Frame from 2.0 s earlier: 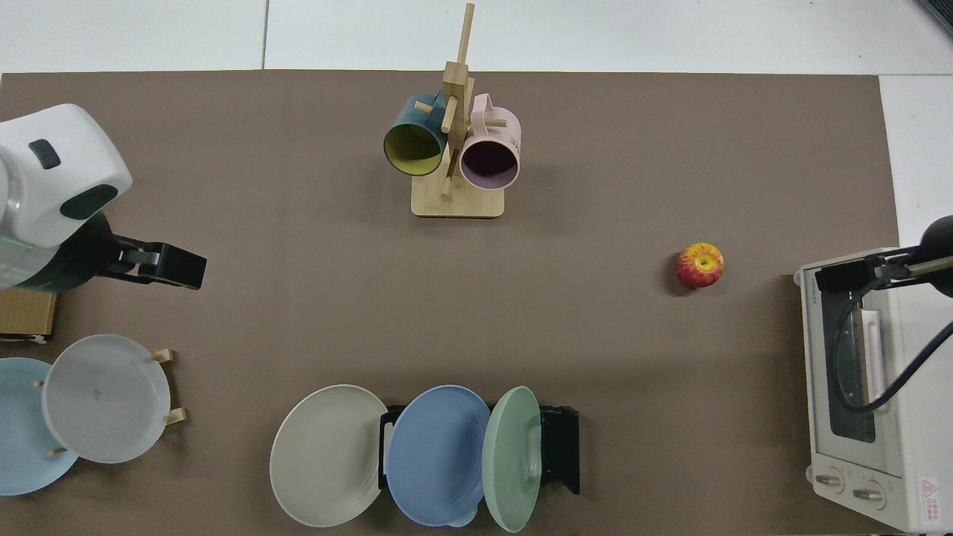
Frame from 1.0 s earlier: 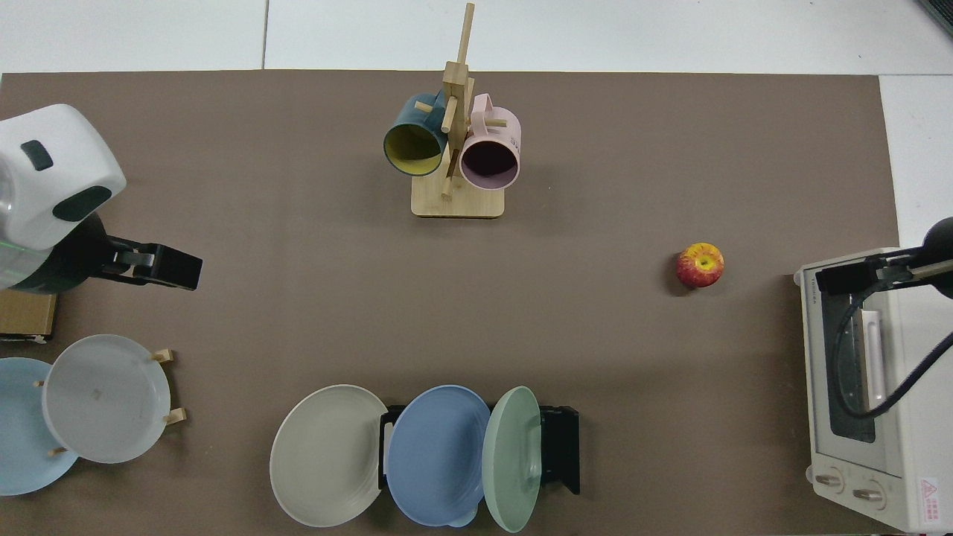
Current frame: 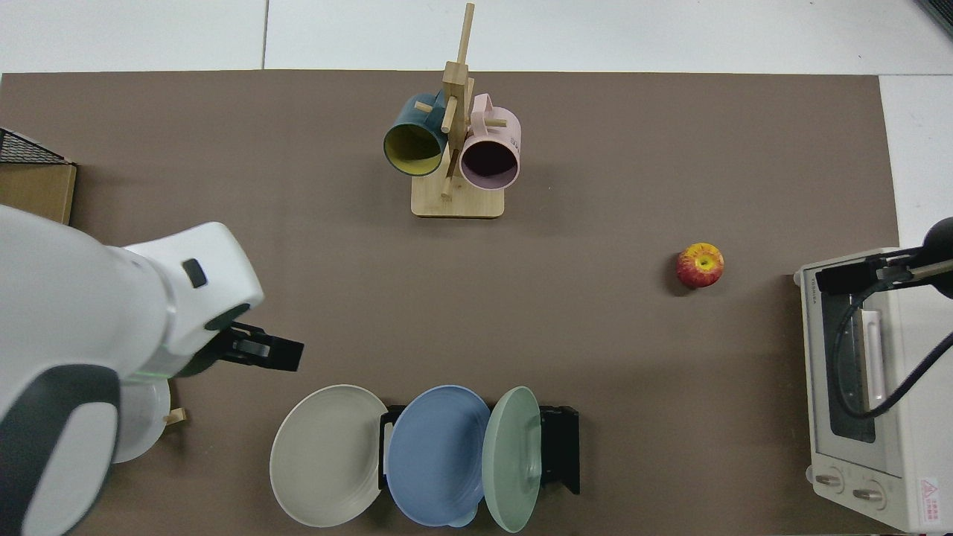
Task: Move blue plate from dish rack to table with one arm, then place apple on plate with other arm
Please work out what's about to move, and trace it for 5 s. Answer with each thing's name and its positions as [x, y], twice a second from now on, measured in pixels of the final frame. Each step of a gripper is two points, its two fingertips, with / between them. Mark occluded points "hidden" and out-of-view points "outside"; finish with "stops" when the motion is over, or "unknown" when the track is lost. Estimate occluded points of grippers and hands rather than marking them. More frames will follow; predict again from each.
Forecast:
blue plate: [439, 456] [439, 456] [439, 456] [440, 456] [449, 457] [430, 441] [404, 378] [396, 295] [404, 280] [433, 285] [460, 290]
robot's left gripper: [287, 353]/[209, 334] [403, 404]/[342, 381] [436, 436]/[380, 414] [454, 456]/[398, 438] [440, 451]/[419, 447] [415, 433]/[408, 431] [382, 341]/[374, 341] [379, 285]/[373, 285] [396, 286]/[391, 287] [416, 288]/[410, 288] [432, 285]/[412, 287]
robot's right gripper: [902, 268]/[826, 282] [902, 268]/[826, 282] [902, 268]/[826, 282] [902, 268]/[826, 282] [902, 268]/[826, 282] [905, 268]/[828, 282] [878, 268]/[805, 284] [833, 252]/[767, 266] [777, 247]/[721, 259] [748, 250]/[696, 261] [719, 248]/[669, 259]

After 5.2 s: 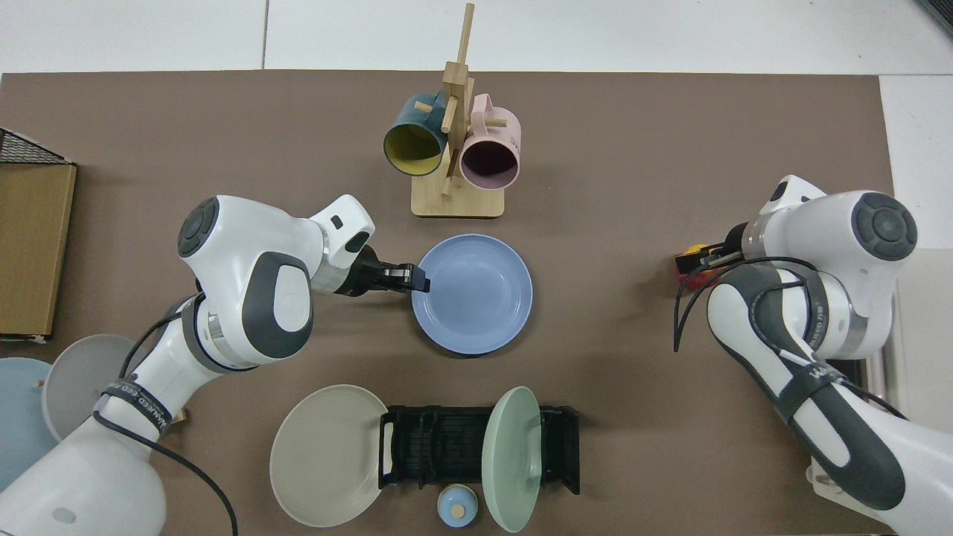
red and yellow apple: [700, 265] [700, 265] [679, 252] [637, 240] [546, 252] [475, 295] hidden hidden [469, 299] stops
robot's left gripper: [430, 286]/[408, 287] [386, 280]/[357, 277] [293, 295]/[239, 282] [246, 328]/[169, 310] [216, 319]/[131, 301] [207, 302]/[122, 286] [197, 302]/[109, 286] stops
robot's right gripper: [733, 249]/[684, 263] [728, 255]/[680, 269] [718, 261]/[681, 272] [656, 232]/[613, 233] [568, 251]/[524, 247] [489, 295]/[446, 292] [487, 296]/[446, 294] [494, 300]/[444, 298] [562, 278]/[502, 273] [718, 269]/[650, 274] [863, 285]/[791, 297]

